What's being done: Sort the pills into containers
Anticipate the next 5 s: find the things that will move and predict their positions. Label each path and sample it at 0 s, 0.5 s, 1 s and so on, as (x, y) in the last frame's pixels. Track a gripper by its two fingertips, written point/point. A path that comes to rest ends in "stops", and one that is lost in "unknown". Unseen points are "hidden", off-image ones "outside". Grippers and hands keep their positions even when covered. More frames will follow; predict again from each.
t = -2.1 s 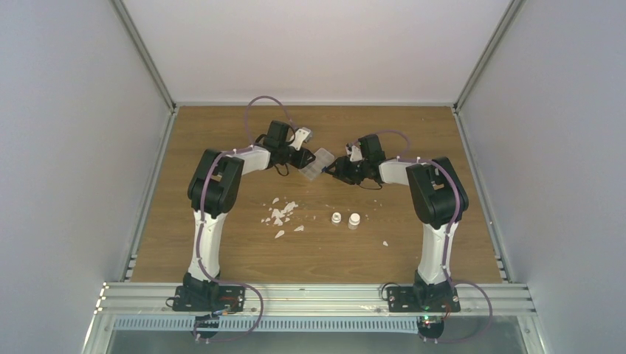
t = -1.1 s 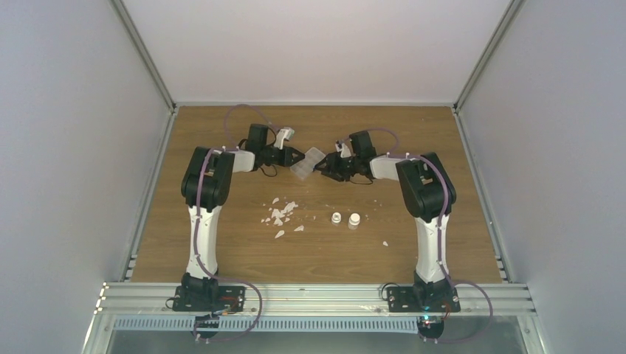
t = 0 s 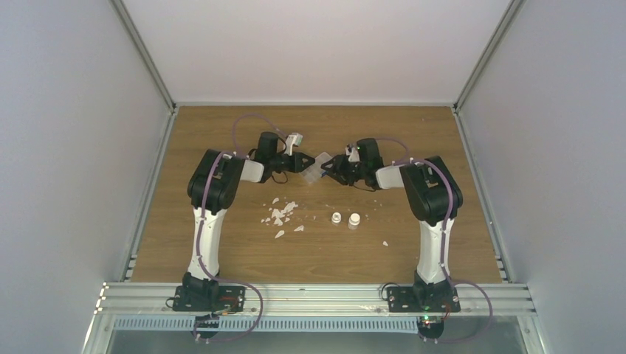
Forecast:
clear plastic pill organizer: (317, 167) (317, 166) (317, 165) (320, 166) (319, 167) (317, 167) (315, 167) (314, 169) (314, 171) (330, 169) (334, 169)
left gripper: (316, 158)/(315, 161) (316, 158)/(315, 161) (316, 157)/(315, 160) (318, 158)/(317, 161) (319, 158)/(318, 161) (317, 158)/(316, 161) (313, 159)/(312, 162) (314, 159)/(312, 162) (314, 160)/(313, 163) (332, 157)/(331, 160) (332, 162)/(331, 165)
right gripper: (321, 165)/(324, 173) (320, 163)/(324, 172) (321, 161)/(325, 170) (322, 163)/(326, 171) (323, 166)/(327, 173) (323, 169)/(327, 175) (322, 169)/(326, 175) (321, 170)/(325, 176) (320, 171)/(324, 177) (332, 170)/(335, 177) (343, 156)/(348, 163)

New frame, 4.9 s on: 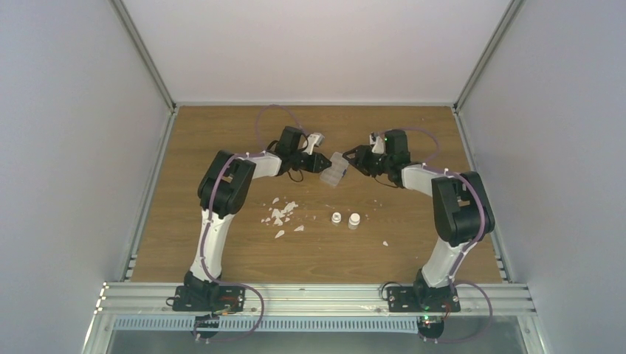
left gripper: (333, 163)/(332, 166) (329, 156)/(328, 159) (333, 165)/(329, 171) (338, 178)/(334, 182) (343, 181)/(339, 186) (345, 179)/(341, 184) (339, 178)/(338, 183) (321, 173)/(325, 177) (297, 154)/(300, 158) (297, 145)/(295, 149) (319, 160)/(317, 163)
right gripper: (342, 155)/(347, 161) (346, 164)/(349, 169) (345, 170)/(348, 174) stops

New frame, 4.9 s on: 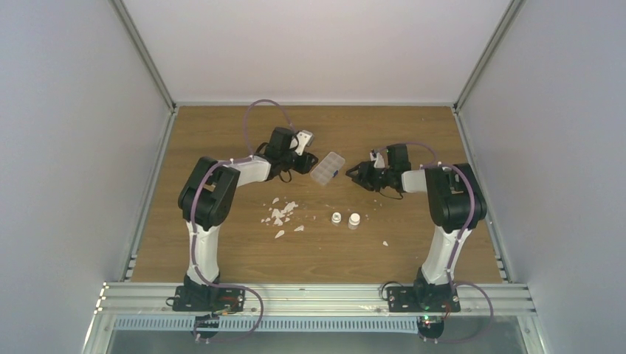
right gripper: (345, 173)/(349, 178) (345, 172)/(349, 178) (345, 172)/(349, 178) (345, 172)/(349, 178) (342, 171)/(346, 177) (339, 169)/(343, 176) (336, 168)/(340, 174) stops

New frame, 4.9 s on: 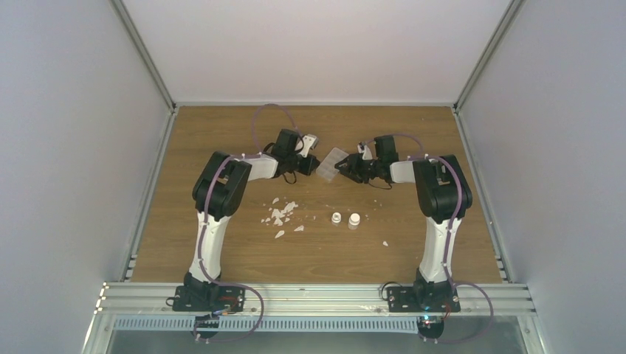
left gripper: (321, 161)/(319, 165) (315, 165)/(313, 169) (325, 175)/(323, 178) (335, 178)/(333, 182) (341, 180)/(338, 184) (336, 180)/(337, 184) (337, 179)/(338, 183) (339, 178)/(340, 182) (337, 180)/(335, 184) (335, 176)/(333, 180) (325, 145)/(322, 149)

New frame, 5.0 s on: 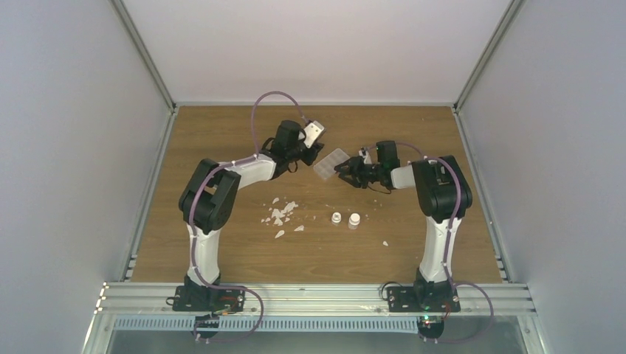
clear plastic pill organizer: (331, 164) (331, 164) (331, 164) (331, 164) (331, 164) (331, 164) (331, 164) (329, 163) (324, 159) (314, 156) (314, 155)
left gripper: (325, 145)/(322, 149) (325, 154)/(323, 157) (325, 160)/(323, 163) (322, 159)/(320, 162) (316, 160)/(314, 163) (325, 151)/(324, 154) (334, 154)/(332, 157) (328, 159)/(326, 162) (319, 158)/(318, 161) (314, 162)/(312, 165) (311, 169)/(310, 172)
right gripper: (334, 168)/(338, 176) (334, 167)/(338, 175) (333, 166)/(337, 174) (333, 165)/(337, 173) (333, 165)/(336, 173) (333, 165)/(337, 173) (335, 163)/(339, 171) (333, 158)/(337, 166) (328, 152)/(333, 160) (312, 144)/(317, 152) (312, 137)/(316, 144)

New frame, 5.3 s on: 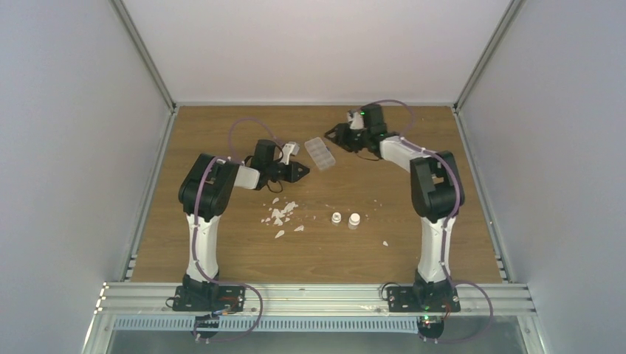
clear plastic pill organizer: (320, 154) (319, 154) (314, 156) (304, 164) (305, 170) stops
left gripper: (310, 169)/(309, 172) (312, 160)/(311, 163) (310, 158)/(309, 161) (304, 165)/(303, 168) (305, 177)/(304, 180) (302, 158)/(301, 161) (304, 143)/(303, 147) (307, 149)/(305, 152) (302, 151)/(301, 154) (300, 150)/(299, 153) (298, 149)/(297, 152)
right gripper: (325, 134)/(329, 140) (340, 142)/(342, 146) (317, 151)/(319, 155) (309, 162)/(310, 166) (297, 163)/(299, 167) (309, 170)/(310, 173) (318, 178)/(319, 181) (315, 182)/(316, 185) stops

